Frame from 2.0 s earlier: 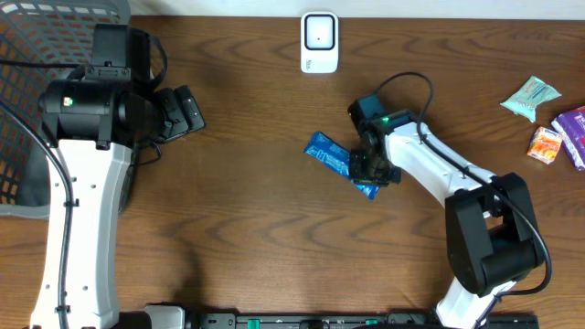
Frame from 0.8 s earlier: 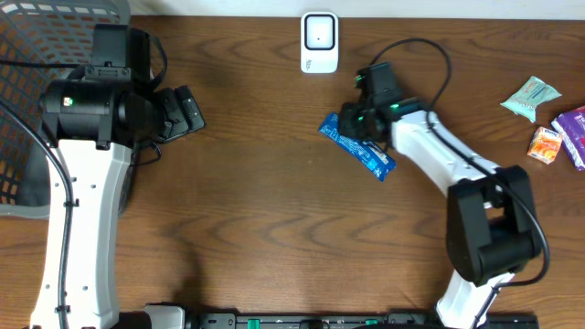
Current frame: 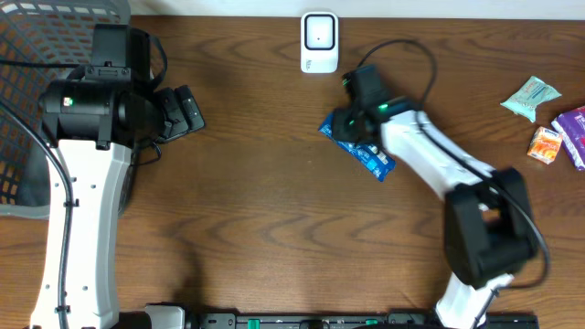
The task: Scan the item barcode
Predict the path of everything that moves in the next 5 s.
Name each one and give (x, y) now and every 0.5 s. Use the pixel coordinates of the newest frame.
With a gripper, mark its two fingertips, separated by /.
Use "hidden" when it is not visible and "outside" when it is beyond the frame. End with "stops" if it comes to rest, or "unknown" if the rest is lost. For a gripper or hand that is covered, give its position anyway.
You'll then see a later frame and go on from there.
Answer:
blue Oreo cookie pack: (356, 146) (356, 146) (355, 151) (352, 158) (345, 163) (370, 151) (395, 143) (380, 152) (372, 155) stops
right gripper: (335, 135)/(348, 126) (371, 125)/(373, 114) (353, 137)/(357, 129) (342, 149)/(347, 142) (337, 158)/(344, 151) (361, 147)/(375, 142) (378, 146)/(399, 139) (351, 169)/(371, 156) (335, 157)/(356, 145) (357, 137)/(394, 135) (363, 140)/(393, 140)

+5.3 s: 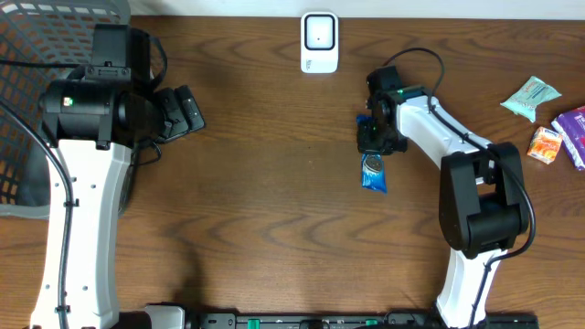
blue Oreo cookie pack: (371, 154) (363, 117) (346, 37) (320, 14) (321, 20) (425, 54) (529, 87) (551, 105) (541, 120) stops
right gripper: (361, 144)/(382, 143) (354, 107)/(374, 107) (337, 38)/(357, 40) (311, 22)/(331, 24) (312, 29)/(332, 32) (416, 55)/(435, 62) (519, 82)/(538, 92) (549, 85)/(571, 100) (551, 77)/(580, 99) (539, 84)/(581, 104) (463, 161)/(514, 159)

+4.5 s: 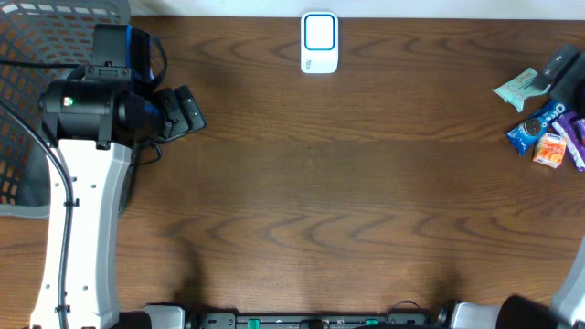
right gripper: (539, 84)/(581, 104) (463, 161)/(514, 159) (451, 186)/(507, 160) (443, 190)/(502, 159) (425, 191)/(481, 172) (406, 194)/(456, 187) (413, 189)/(465, 184) (418, 186)/(471, 184) stops

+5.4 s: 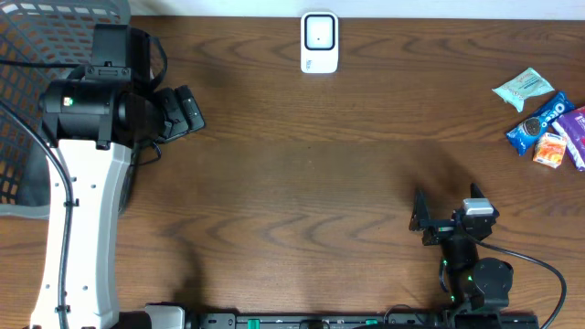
left gripper: (139, 126)/(190, 111) (137, 129)/(188, 114) (135, 161)/(188, 148) (137, 195)/(193, 188) (140, 201)/(196, 199) (146, 184)/(201, 185) (144, 182)/(197, 180) (136, 189)/(190, 181) stops

